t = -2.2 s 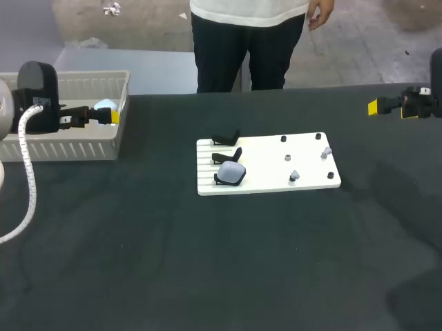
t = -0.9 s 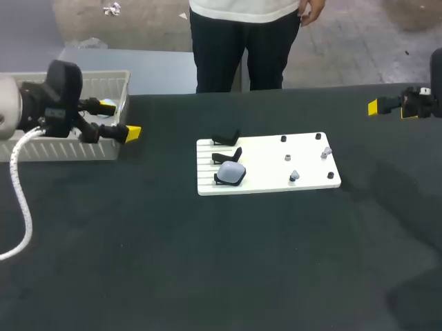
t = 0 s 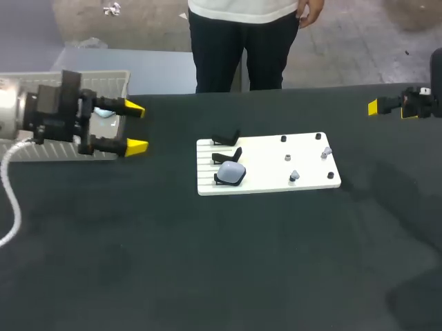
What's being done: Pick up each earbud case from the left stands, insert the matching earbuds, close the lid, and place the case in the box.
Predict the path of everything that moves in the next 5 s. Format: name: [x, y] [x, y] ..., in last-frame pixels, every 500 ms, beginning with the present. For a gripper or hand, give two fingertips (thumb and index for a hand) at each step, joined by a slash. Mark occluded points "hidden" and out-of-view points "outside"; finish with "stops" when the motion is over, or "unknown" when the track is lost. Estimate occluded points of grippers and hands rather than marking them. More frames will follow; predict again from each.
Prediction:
human hand: [298, 18]/[300, 28] [296, 18]/[299, 27] outside outside outside outside outside outside [289, 3]/[286, 9] [287, 11]/[283, 19] [299, 18]/[299, 25]
robot's left gripper: [144, 114]/[146, 145] [179, 139]/[182, 172] [195, 147]/[198, 179] [198, 148]/[200, 181] [212, 154]/[213, 185] [217, 156]/[219, 187] [224, 161]/[226, 188] [229, 165]/[231, 184] [233, 168]/[233, 183] stops

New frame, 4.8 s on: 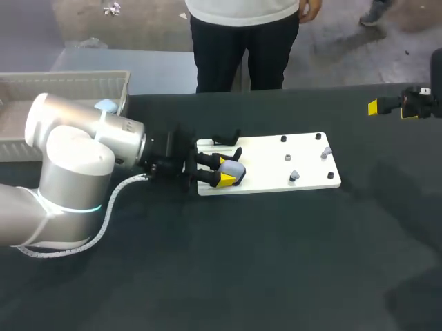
lavender earbud case: [231, 170] [231, 170] [231, 153] [243, 139] [263, 130] [274, 128] [271, 128] [262, 124] [256, 119] [249, 115] [247, 114]
human hand: [300, 15]/[300, 22] [297, 22]/[298, 30] [295, 21]/[297, 30] [294, 20]/[295, 28] stops
robot's left gripper: [233, 171]/[233, 179] [233, 169]/[233, 177] [231, 154]/[231, 163] [243, 140]/[245, 147] [266, 130]/[268, 138] [276, 131]/[277, 139] [277, 134]/[277, 143] [260, 126]/[261, 133] [251, 119]/[252, 127] [252, 116]/[252, 124] [251, 116]/[252, 124]
robot's right gripper: [371, 112]/[402, 114] [371, 112]/[402, 114] [371, 112]/[402, 114] [330, 129]/[360, 125] [301, 142]/[330, 135] [288, 142]/[316, 135] [287, 135]/[315, 129] [309, 128]/[339, 121] [327, 138]/[361, 129] [331, 140]/[367, 129] [329, 139]/[366, 126]

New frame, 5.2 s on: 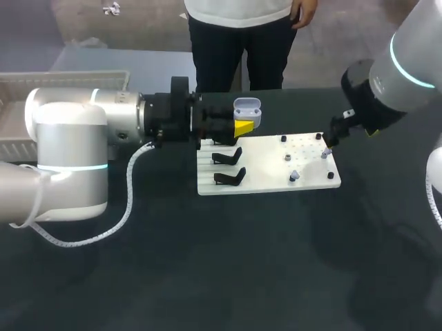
robot's right gripper: [331, 146]/[368, 132] [326, 157]/[362, 143] [318, 162]/[351, 146] [322, 159]/[342, 150] [324, 157]/[338, 150] [323, 157]/[337, 151] [323, 156]/[336, 150] [324, 157]/[334, 152] [325, 155]/[331, 153] [326, 141]/[333, 138] [328, 125]/[336, 122]

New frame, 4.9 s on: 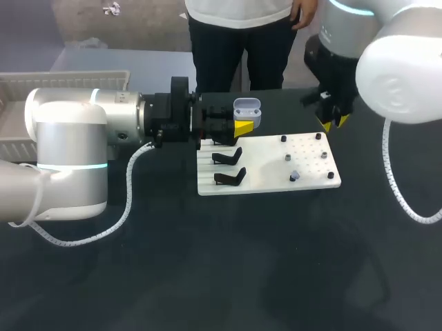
lavender earbud: hidden [334, 121] [327, 121] [307, 120] [299, 118] [278, 109] [256, 101] [253, 103] stops
robot's right gripper: [329, 127]/[336, 124] [329, 124]/[337, 121] [322, 124]/[331, 123] [304, 124]/[313, 126] [298, 122]/[307, 125] [268, 108]/[276, 111] [254, 100]/[262, 103] [252, 103]/[260, 106] [251, 105]/[260, 108] stops

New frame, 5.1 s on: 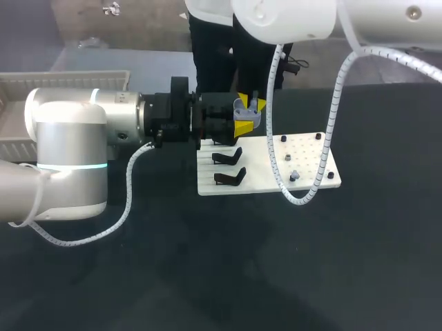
robot's right gripper: [252, 107]/[260, 110] [251, 109]/[259, 111] [251, 111]/[259, 113] [246, 110]/[262, 114] [239, 103]/[266, 110] [261, 122]/[308, 136] [288, 141]/[333, 160] [289, 143]/[333, 163] [286, 159]/[327, 180] [283, 167]/[320, 189] [280, 169]/[316, 191]

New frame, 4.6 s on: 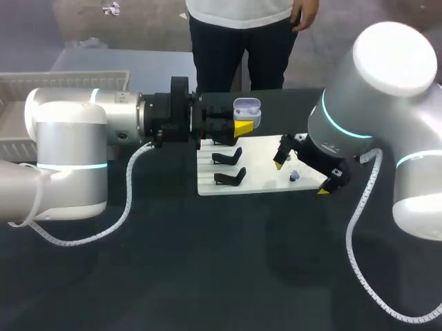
lavender earbud: [295, 175] [295, 175] [295, 175] [295, 175] [295, 175] [295, 175] [295, 175] [295, 175] [295, 175] [296, 172] [295, 164]
robot's right gripper: [282, 169]/[320, 190] [279, 170]/[315, 191] [284, 173]/[307, 186] [285, 175]/[303, 185] [286, 175]/[302, 184] [289, 175]/[300, 182] [290, 176]/[299, 181] [289, 176]/[301, 182] [292, 177]/[299, 181] [294, 173]/[301, 177] [291, 169]/[300, 170]

